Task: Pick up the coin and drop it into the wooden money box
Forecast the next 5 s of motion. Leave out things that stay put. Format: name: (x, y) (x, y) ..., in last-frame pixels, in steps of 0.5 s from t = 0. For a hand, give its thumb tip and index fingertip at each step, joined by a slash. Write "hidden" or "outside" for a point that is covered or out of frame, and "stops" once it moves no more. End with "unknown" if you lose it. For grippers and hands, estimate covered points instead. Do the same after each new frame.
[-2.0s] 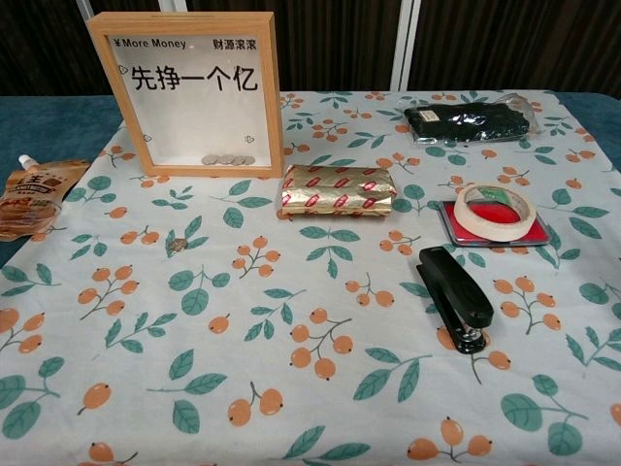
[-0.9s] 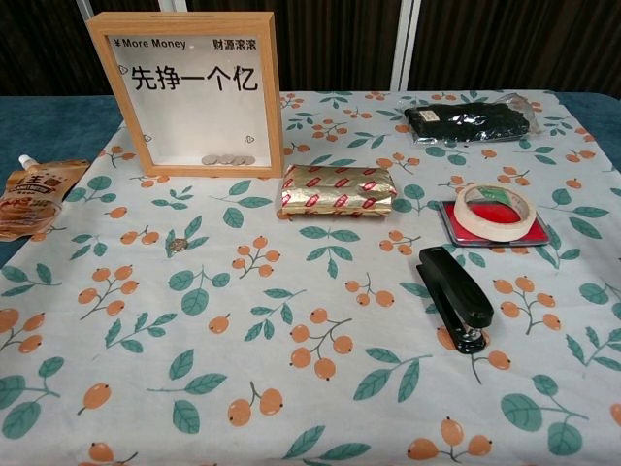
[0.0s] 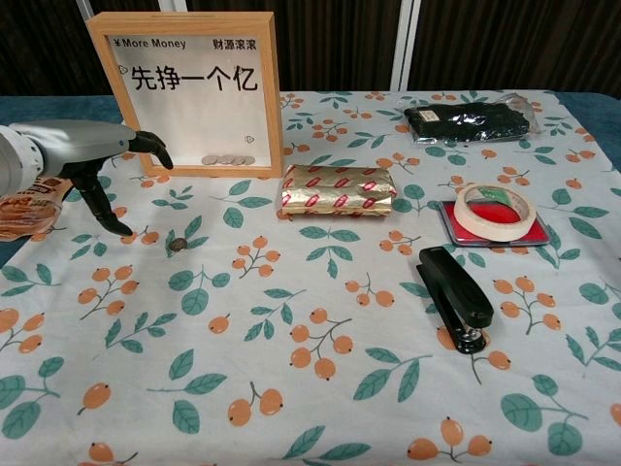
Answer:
silver and black robot hand: (130, 233)/(170, 167) (160, 240)/(196, 178) (166, 243)/(199, 181) (176, 248)/(206, 185) (177, 250)/(208, 190) (177, 251)/(204, 201) (177, 251)/(196, 218) (177, 252)/(185, 229) (178, 251)/(182, 235) (176, 250)/(177, 235) (172, 246)/(171, 237)

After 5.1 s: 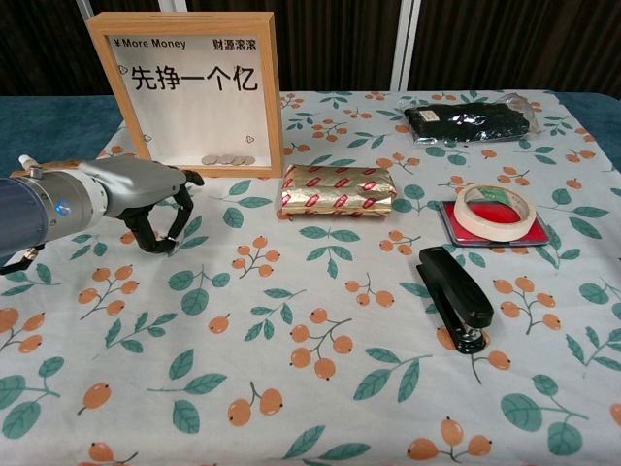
silver coin: (171, 242) (171, 224) (156, 145) (167, 16) hidden hidden hidden hidden (181, 1) (184, 3) (187, 6)
silver and black robot hand: (172, 246)/(170, 238) (172, 228)/(171, 221) (159, 150)/(158, 142) (166, 21)/(168, 12) outside outside outside outside (179, 3)/(184, 0) (182, 6)/(188, 1) (184, 8)/(190, 2)

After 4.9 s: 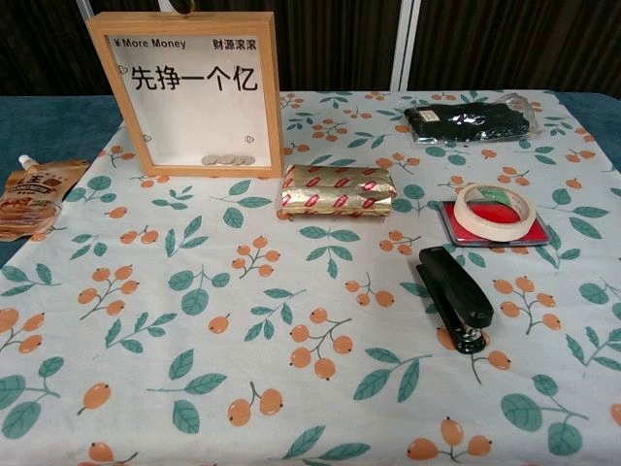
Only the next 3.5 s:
silver coin: (186, 6) (189, 5) (193, 4) (203, 134) (205, 160) stops
robot's left hand: (181, 6) (183, 8) (187, 3) (191, 0) outside outside outside outside

